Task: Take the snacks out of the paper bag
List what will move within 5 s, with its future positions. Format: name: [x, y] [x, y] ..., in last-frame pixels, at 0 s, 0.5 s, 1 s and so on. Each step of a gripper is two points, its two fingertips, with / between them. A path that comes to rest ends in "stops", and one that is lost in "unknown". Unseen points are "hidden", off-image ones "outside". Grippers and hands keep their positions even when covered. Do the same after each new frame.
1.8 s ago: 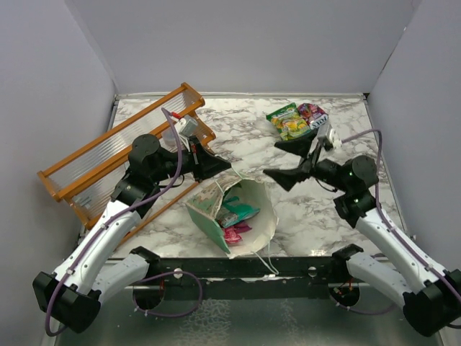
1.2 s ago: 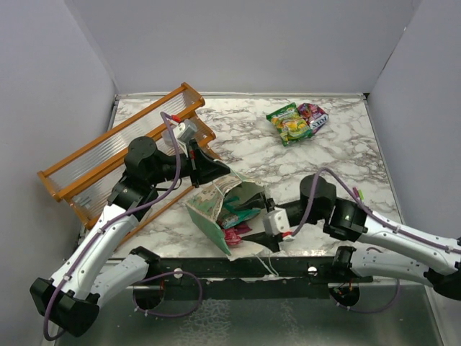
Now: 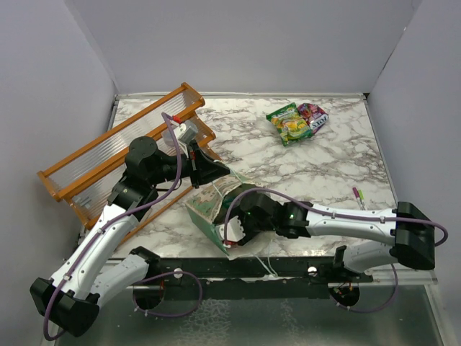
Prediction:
teal snack packet: [233, 211] [233, 211] [236, 211] [247, 197] [266, 132] [285, 116] [288, 114] [287, 115] [287, 116] [287, 117] [277, 113]
robot's left gripper: [230, 170]/[230, 170] [230, 170]/[230, 170] [229, 168]/[229, 168] [222, 158]/[222, 158] stops
robot's right gripper: [240, 225]/[235, 211] [235, 215]/[235, 213] [239, 212]/[239, 211] [269, 205]/[269, 203] [279, 148]/[280, 147] [292, 121]/[293, 121] [291, 110]/[292, 110] [291, 109]/[291, 109] [295, 122]/[295, 123] [295, 128]/[298, 136] [299, 143]/[311, 145]

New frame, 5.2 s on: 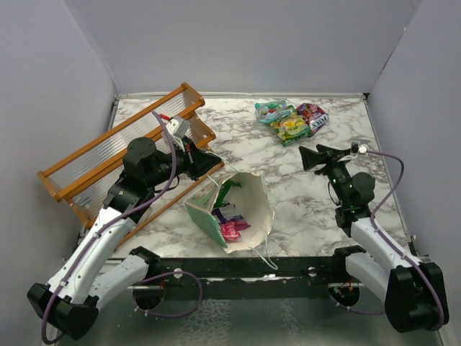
green patterned paper bag: [230, 210] [230, 210] [230, 210] [229, 211] [229, 211] [226, 209] [224, 205] [218, 202] stops
teal snack packet: [273, 112] [257, 105] stops
small red snack packet: [229, 231] [229, 231] [229, 231] [230, 231] [230, 232] [233, 228] [233, 223] [228, 216] [229, 218] [229, 222] [229, 223]
purple snack packet: [229, 217] [229, 217] [229, 217] [229, 217] [229, 218] [230, 214] [229, 210] [224, 205] [224, 206] stops
robot's right gripper: [302, 146]/[318, 145] [284, 147]/[299, 134] [253, 204]/[252, 183] [231, 221]/[228, 208] [222, 203]/[223, 190] [221, 194]/[224, 180] [214, 195]/[218, 178] [206, 184]/[209, 172] [205, 178]/[206, 177] [220, 185]/[220, 184] [219, 195]/[221, 185]

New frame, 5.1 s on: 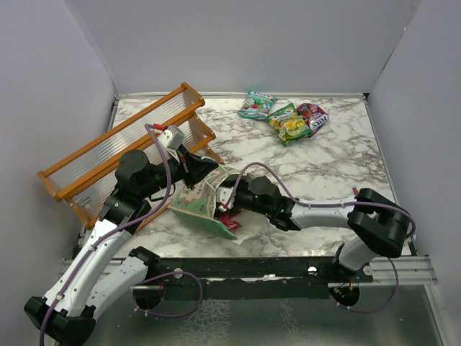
small green snack packet: hidden hidden hidden hidden [223, 192] [223, 187] hidden hidden hidden [223, 191] [252, 161]
robot's left gripper: [218, 162]/[218, 162] [219, 163]/[219, 163] [219, 163]/[219, 163] [216, 160]/[216, 160] [210, 157]/[210, 157] [211, 157]/[211, 157] [213, 159]/[213, 159] [215, 159]/[215, 159] [210, 158]/[210, 158] [208, 158]/[208, 158] [205, 162]/[205, 162]
robot's right gripper: [217, 195]/[219, 183] [209, 193]/[214, 174] [206, 181]/[206, 179] [216, 186]/[216, 185] [232, 192]/[232, 191] [227, 203]/[231, 189] [225, 196]/[233, 181] [213, 187]/[216, 182] [217, 192]/[218, 190] [231, 196]/[231, 194] [267, 178]/[269, 175]

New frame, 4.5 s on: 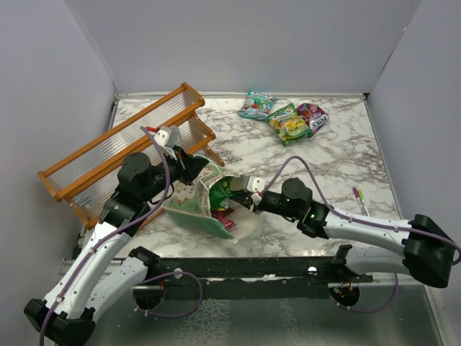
green patterned paper bag: [213, 202] [216, 204] [220, 206] [220, 210] [217, 216] [217, 216] [215, 216] stops
small green snack packet: [221, 193] [250, 162] [279, 132] [289, 146] [288, 160] stops
small red snack packet: [225, 221] [225, 224] [226, 228] [223, 235] [215, 241] [215, 241] [215, 242] [212, 242] [211, 241] [212, 236] [223, 226]
purple snack packet: [217, 208] [217, 210] [218, 211] [217, 217] [212, 221] stops
robot's left gripper: [208, 158]/[208, 158] [205, 161]/[205, 161] [216, 184]/[216, 184] [218, 201]/[218, 201] [219, 201]/[219, 201] [217, 200]/[217, 200] [214, 199]/[214, 199] [213, 198]/[213, 198] [213, 198]/[213, 198] [213, 198]/[213, 198] [209, 192]/[209, 192]
robot's right gripper: [230, 196]/[230, 194] [265, 181]/[267, 178] [287, 144]/[289, 143] [298, 160]/[302, 161] [288, 154]/[311, 154] [266, 211]/[270, 184] [236, 262]/[230, 249] [224, 255]/[220, 246] [217, 251]/[213, 241] [210, 243]/[210, 242] [230, 232]/[230, 231]

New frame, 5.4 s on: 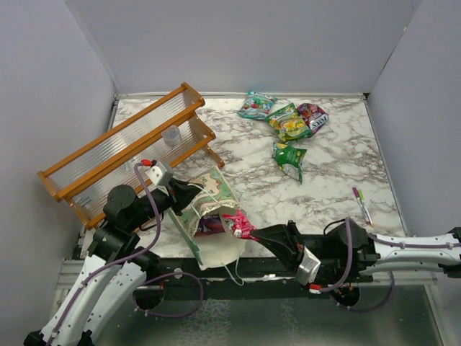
small red snack packet: [241, 224] [259, 163] [294, 145] [305, 163] [309, 173] stops
purple snack packet: [207, 221] [207, 221] [207, 221] [207, 221] [207, 221] [205, 222] [200, 224] [196, 224] [211, 218] [208, 221] [207, 222]
robot's left gripper: [203, 185]/[203, 185] [205, 185]/[205, 185] [204, 185]/[204, 185] [204, 185]/[204, 185] [204, 185]/[204, 185] [205, 186]/[205, 186] [199, 188]/[199, 188] [207, 178]/[207, 178] [213, 178]/[213, 178] [212, 186]/[212, 186] [213, 188]/[213, 188]
robot's right gripper: [250, 234]/[250, 233] [261, 167]/[262, 166] [306, 150]/[307, 150] [311, 169]/[312, 169] [308, 166]/[318, 169] [271, 184]/[279, 168] [249, 226]/[248, 204] [244, 240]/[241, 222] [210, 265]/[205, 250] [221, 246]/[218, 233] [218, 241]/[215, 229]

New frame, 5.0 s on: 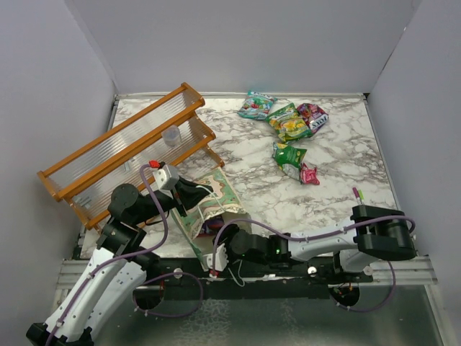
purple snack packet: [207, 222] [207, 220] hidden [213, 223] [231, 221] [254, 195] [282, 155] [284, 147] [270, 162] [261, 171] [261, 171]
robot's left gripper: [213, 188]/[213, 188] [214, 189]/[214, 189] [214, 189]/[214, 189] [214, 186]/[214, 186] [205, 179]/[205, 179] [202, 177]/[202, 177] [202, 177]/[202, 177] [202, 178]/[202, 178] [208, 183]/[208, 183] [216, 200]/[216, 200] [215, 208]/[215, 208]
robot's right gripper: [218, 241]/[215, 228] [217, 231]/[215, 219] [213, 219]/[213, 216] [216, 221]/[216, 220] [233, 217]/[233, 216] [256, 187]/[257, 186] [294, 139]/[295, 139] [290, 137]/[292, 137] [283, 170]/[294, 165] [261, 197]/[270, 175] [235, 264]/[227, 243]

